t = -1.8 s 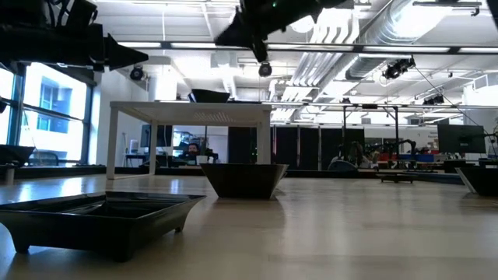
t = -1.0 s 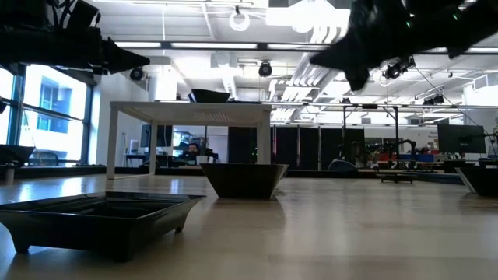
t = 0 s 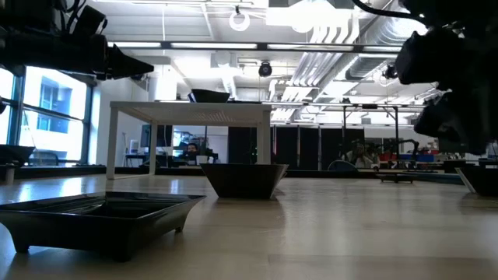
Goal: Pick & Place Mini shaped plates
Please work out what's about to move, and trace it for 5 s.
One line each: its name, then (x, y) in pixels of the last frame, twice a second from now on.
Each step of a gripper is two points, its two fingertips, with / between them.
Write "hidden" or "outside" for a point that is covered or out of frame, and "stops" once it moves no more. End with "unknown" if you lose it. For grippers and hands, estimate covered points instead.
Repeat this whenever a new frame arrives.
black round mini dish: hidden hidden hidden (495, 191) (494, 189) (493, 185) (492, 181) (460, 169) (338, 86) (266, 72) (249, 95)
robot's right gripper: outside/(481, 154) outside outside outside (434, 127)/(432, 128) (496, 164)/(471, 175) outside (465, 162)/(464, 162) (330, 80)/(330, 80) (278, 75)/(278, 75) (261, 95)/(261, 95)

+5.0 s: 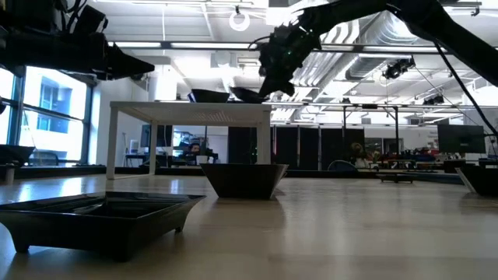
black rectangular footed plate: (97, 222) (97, 222) (97, 222) (97, 222) (97, 222) (97, 222) (97, 222) (97, 222) (97, 222) (97, 222) (89, 206)
robot's left gripper: (155, 67)/(155, 67) (155, 67)/(155, 67) (155, 69)/(155, 69) (154, 81)/(154, 81) (168, 72)/(168, 72) (183, 88)/(183, 88) (160, 131)/(159, 131) (156, 155)/(147, 144) (144, 181)/(125, 169) (131, 219)/(110, 215) (108, 203)/(106, 202)
robot's right gripper: (261, 95)/(261, 95) (258, 99)/(259, 100) (258, 79)/(259, 79) (249, 64)/(249, 64) (309, 59)/(309, 59) (331, 68)/(331, 68) (331, 65)/(331, 66) (332, 57)/(332, 57) (333, 54)/(333, 54) stops

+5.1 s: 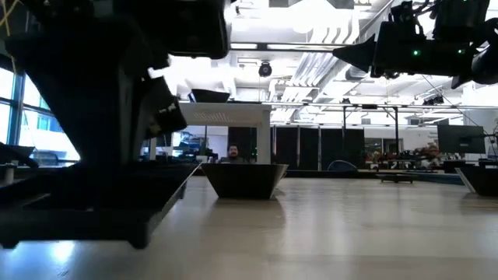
black rectangular footed plate: (87, 202) (139, 123) (190, 43) (192, 52) (181, 84) (179, 97) stops
robot's left gripper: (118, 183)/(115, 181) (208, 47)/(208, 47) (201, 26)/(201, 26) (175, 60)/(175, 60) (173, 85)/(173, 85) (173, 98)/(174, 98) (177, 108)/(177, 108) (178, 107)/(180, 106) (174, 99)/(183, 95) (176, 89)/(177, 89) (170, 80)/(170, 80)
robot's right gripper: (333, 52)/(333, 52) (333, 54)/(333, 54) (332, 56)/(332, 56) (332, 55)/(332, 55) (332, 56)/(332, 56) (332, 53)/(332, 53) (332, 53)/(332, 53) (332, 53)/(332, 53) (332, 53)/(332, 53) (333, 53)/(333, 53) (323, 92)/(323, 92)

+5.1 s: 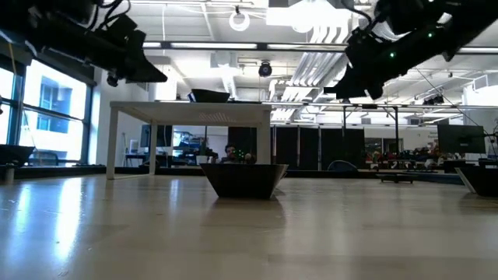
black round mini dish: (255, 179) (255, 179) (255, 179) (255, 177) (252, 152) (266, 126) (303, 175) (299, 180) (298, 180) (297, 177) (298, 167)
robot's left gripper: (167, 79)/(168, 78) (156, 83)/(157, 83) stops
robot's right gripper: (325, 98)/(325, 98) (326, 119)/(330, 124) (297, 155)/(304, 162) (270, 174)/(274, 178) (266, 154)/(267, 154) (273, 77)/(273, 78) (281, 69)/(282, 70) (321, 139)/(323, 142) (325, 164)/(332, 172) (320, 176)/(325, 181) (317, 168)/(318, 169)

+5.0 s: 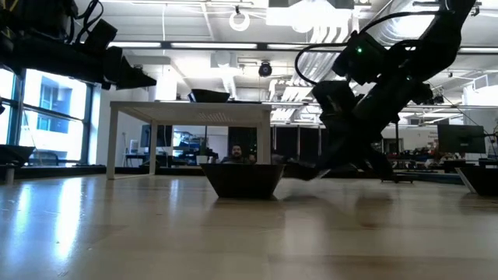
black round mini dish: (298, 167) (329, 166) (334, 176) (329, 180) (329, 180) (328, 177) (325, 164) (294, 102) (263, 82) (245, 102) (245, 102)
robot's right gripper: (317, 168)/(318, 169) (335, 144)/(335, 145) (324, 163)/(323, 163) (338, 146)/(342, 152) (348, 163)/(352, 169) (346, 178)/(350, 183) (342, 169)/(342, 169) (309, 90)/(310, 91) (263, 84)/(263, 84) (254, 99)/(255, 100) (257, 101)/(259, 103)

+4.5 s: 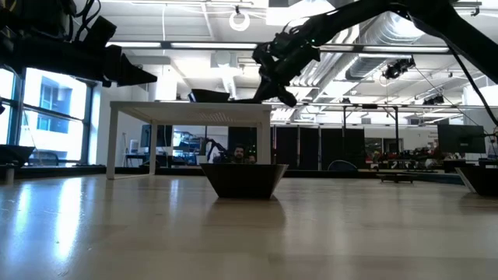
black rectangular footed plate: (397, 178) (397, 178) (397, 178) (397, 178) (397, 178) (397, 178) (395, 178) (382, 170) (357, 147) (293, 99) (223, 104)
robot's right gripper: (254, 99)/(255, 100) (257, 101)/(259, 103) (257, 98)/(257, 99) (311, 92)/(311, 92) (379, 143)/(386, 144) (402, 164)/(411, 164) (407, 179)/(415, 179) (401, 175)/(401, 175) (375, 149)/(375, 149) (307, 87)/(307, 88) (231, 113)/(231, 113)

